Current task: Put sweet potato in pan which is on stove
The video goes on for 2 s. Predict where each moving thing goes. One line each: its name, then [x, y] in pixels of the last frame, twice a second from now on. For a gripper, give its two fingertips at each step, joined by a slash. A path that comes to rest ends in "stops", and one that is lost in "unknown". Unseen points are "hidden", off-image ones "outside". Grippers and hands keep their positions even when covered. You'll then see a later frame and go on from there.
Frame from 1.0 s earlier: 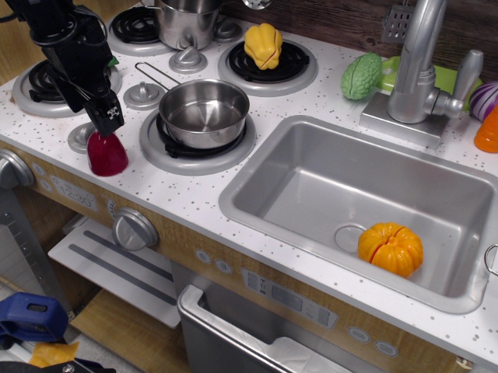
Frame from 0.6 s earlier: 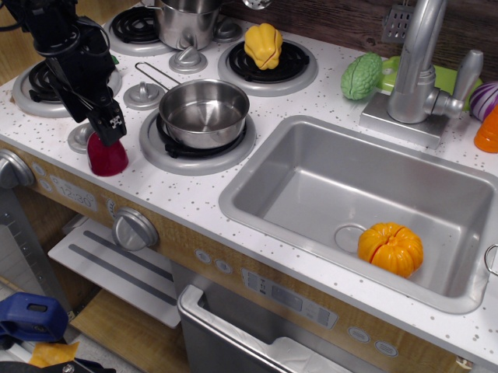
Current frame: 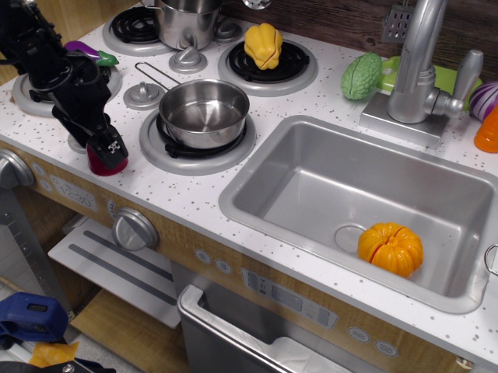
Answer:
dark red sweet potato piece: [107, 154] [104, 141] [102, 127] [138, 106] [174, 84]
black gripper: [117, 164]/[87, 145] [116, 153]/[89, 136] [114, 142]/[92, 126] [150, 120]/[127, 104] [186, 99]/[162, 82]

